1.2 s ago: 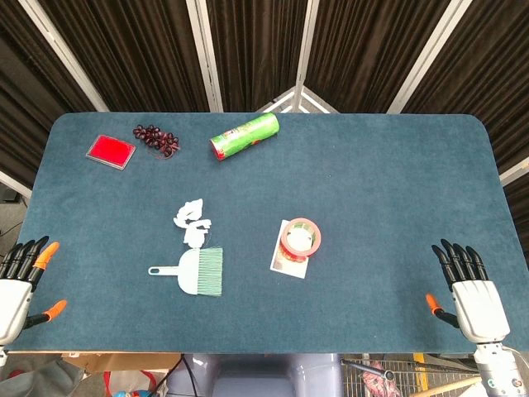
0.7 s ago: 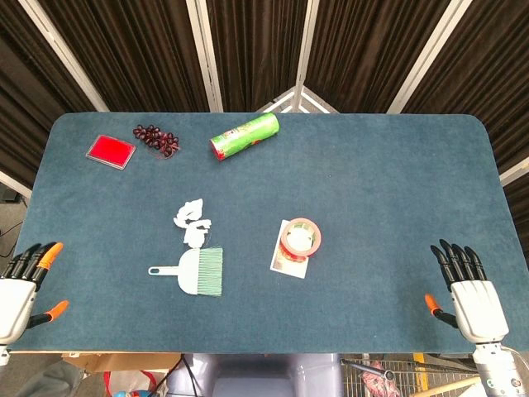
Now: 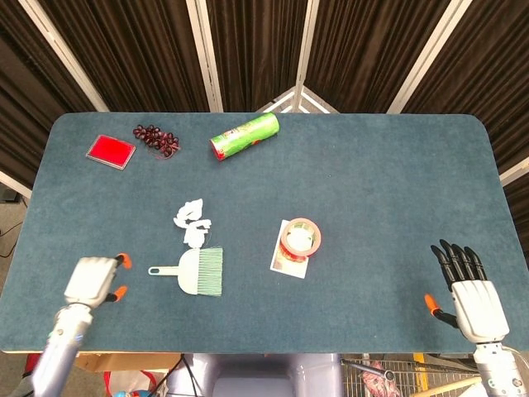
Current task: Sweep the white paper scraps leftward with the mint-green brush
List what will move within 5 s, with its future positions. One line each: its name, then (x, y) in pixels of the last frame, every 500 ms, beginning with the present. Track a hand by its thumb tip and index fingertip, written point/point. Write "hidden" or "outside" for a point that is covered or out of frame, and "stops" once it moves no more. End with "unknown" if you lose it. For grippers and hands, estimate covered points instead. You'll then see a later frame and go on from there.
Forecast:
mint-green brush: (193, 271) (193, 271) (193, 271) (200, 258) (208, 241) (182, 224) (116, 197) (171, 209) (191, 224) (113, 209) (132, 202)
crumpled white paper scrap: (192, 209) (192, 209) (192, 209) (192, 209) (192, 209) (192, 209) (192, 209) hidden (192, 209) (171, 200) (165, 198)
small twisted white paper scrap: (180, 222) (180, 222) (180, 222) (180, 222) hidden hidden (180, 222) hidden hidden (150, 207) hidden
large white paper scrap: (197, 231) (197, 231) (197, 231) (197, 231) hidden (197, 231) (187, 239) (184, 242) (184, 242) (162, 236) (164, 239)
small white paper ball: (195, 241) (195, 241) (195, 241) hidden hidden hidden (154, 222) hidden hidden (152, 224) (152, 224)
left robot hand: (125, 288)/(129, 265) (161, 282)/(165, 264) (172, 277)/(176, 264) (177, 260)/(180, 249) (188, 240)/(190, 230) (164, 222)/(166, 214) (93, 200)/(94, 189) (148, 209)/(150, 199) (171, 223)/(173, 214) (91, 211)/(91, 201) (109, 206)/(109, 195)

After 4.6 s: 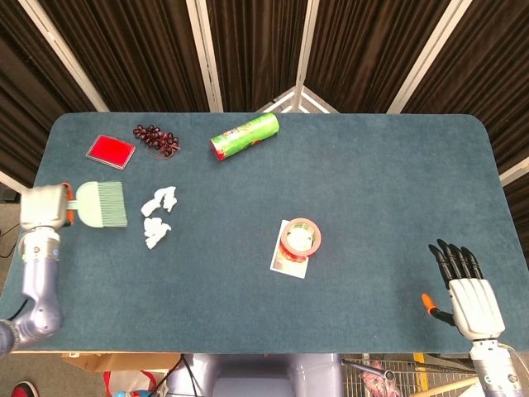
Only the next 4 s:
mint-green brush: (93, 204) (142, 202) (172, 239) (112, 217) (130, 196) (154, 200) (105, 199) (90, 212) (147, 259)
crumpled white paper scrap: (165, 198) (165, 198) (165, 198) (165, 198) (165, 198) hidden (117, 197) (114, 191) (112, 188)
small twisted white paper scrap: (150, 207) hidden (133, 209) (133, 209) (133, 209) hidden (112, 210) hidden (100, 210)
large white paper scrap: (157, 235) (165, 240) hidden (138, 218) (151, 236) (154, 241) stops
left robot hand: (70, 208)/(70, 198) (119, 205)/(119, 194) (151, 238)/(153, 227) (88, 220)/(89, 210) (107, 200)/(107, 190) (134, 203)/(134, 194) (84, 206)/(82, 196) (66, 220)/(65, 208) (123, 267)/(124, 248)

